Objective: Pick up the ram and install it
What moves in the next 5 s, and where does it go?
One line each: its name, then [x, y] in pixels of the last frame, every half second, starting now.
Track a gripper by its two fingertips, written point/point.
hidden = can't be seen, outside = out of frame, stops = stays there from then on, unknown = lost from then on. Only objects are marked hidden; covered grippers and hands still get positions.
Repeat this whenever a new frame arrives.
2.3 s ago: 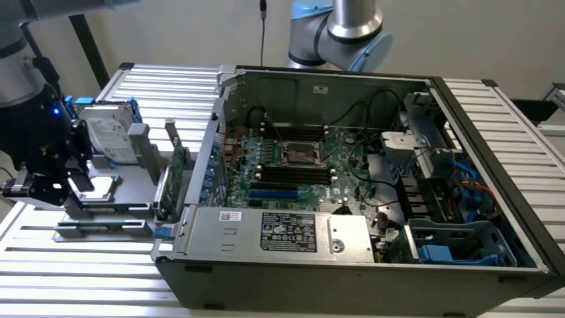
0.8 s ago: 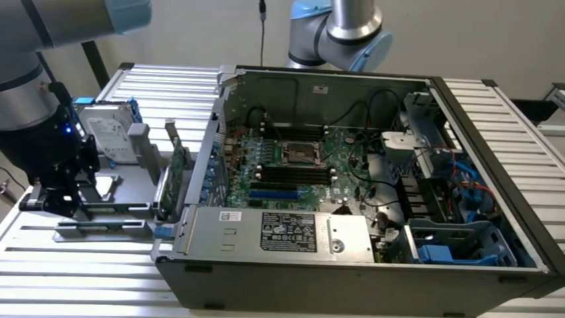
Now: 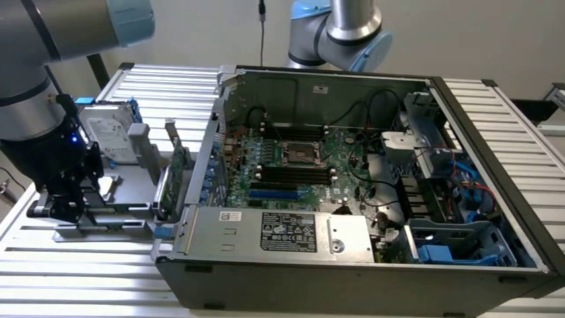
gripper: [98, 208]/[89, 225] [100, 211]/[91, 228] [102, 214]/[93, 231] [103, 217]/[95, 234] stops

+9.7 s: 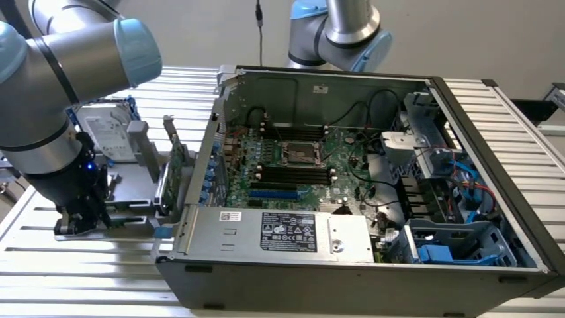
green RAM stick: [102, 223] [102, 223] [102, 223] [102, 223] [102, 223] [102, 223] [101, 222] [100, 219] [97, 213] [94, 207] [91, 201]
gripper: [103, 225]/[102, 227] [103, 225]/[102, 227] [103, 225]/[102, 227] [103, 225]/[101, 227] [103, 225]/[101, 227] [102, 224]/[101, 226] [102, 223]/[100, 226] [100, 221]/[99, 223] [97, 217]/[96, 219] [92, 210]/[91, 213] [87, 202]/[85, 204]

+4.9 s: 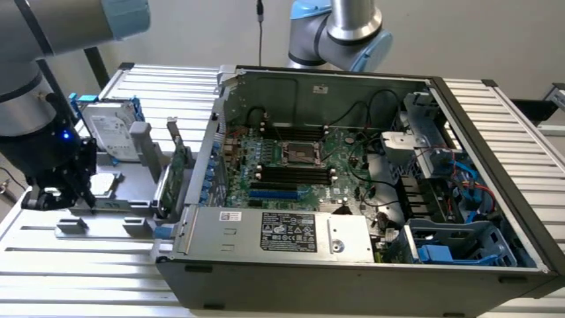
green RAM stick: [92, 202] [89, 194] [87, 185] [84, 177] [86, 167] [87, 156] [99, 151] [110, 145] [121, 140] [134, 135] [152, 134]
gripper: [88, 204]/[86, 206] [82, 196]/[81, 198] [79, 186]/[78, 189] [82, 176]/[80, 179] [85, 166]/[83, 168] [88, 154]/[86, 156] [90, 141]/[88, 144] [103, 136]/[102, 139] [120, 135]/[118, 137] [138, 134]/[137, 136] [156, 133]/[155, 135]

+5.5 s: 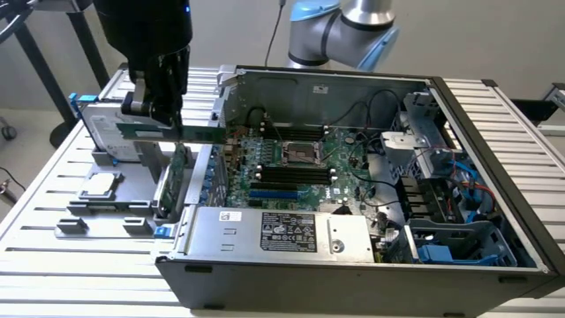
green RAM stick: [171, 133] [190, 132] [208, 130] [226, 128] [239, 125] [250, 122] [259, 120] [269, 117] [279, 115] [288, 113] [295, 112]
gripper: [175, 132]/[174, 134] [193, 131]/[192, 133] [211, 130]/[210, 132] [229, 128]/[228, 130] [241, 124]/[240, 126] [250, 120]/[250, 122] [260, 117]/[260, 119] [270, 115]/[270, 117] [280, 113]/[280, 115] [290, 112]/[290, 114] [297, 111]/[297, 113]

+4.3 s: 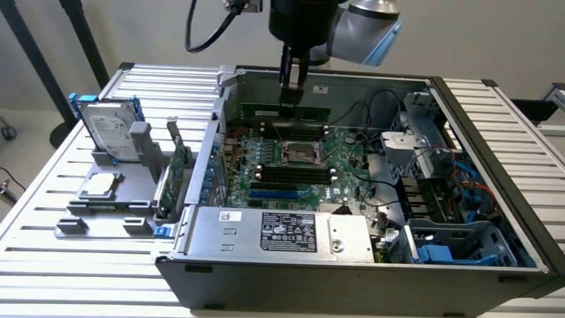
green RAM stick: [285, 113] [293, 112] [299, 111] [300, 112] [301, 112] [302, 112] [302, 112] [302, 113] [301, 119] [301, 125] [300, 131]
gripper: [286, 113]/[286, 114] [295, 112]/[295, 113] [300, 110]/[300, 112] [302, 110]/[302, 112] [302, 111]/[302, 113] [302, 111]/[302, 112] [302, 111]/[302, 112] [301, 112]/[301, 114] [301, 119]/[301, 120] [301, 126]/[301, 127] [300, 132]/[300, 133]

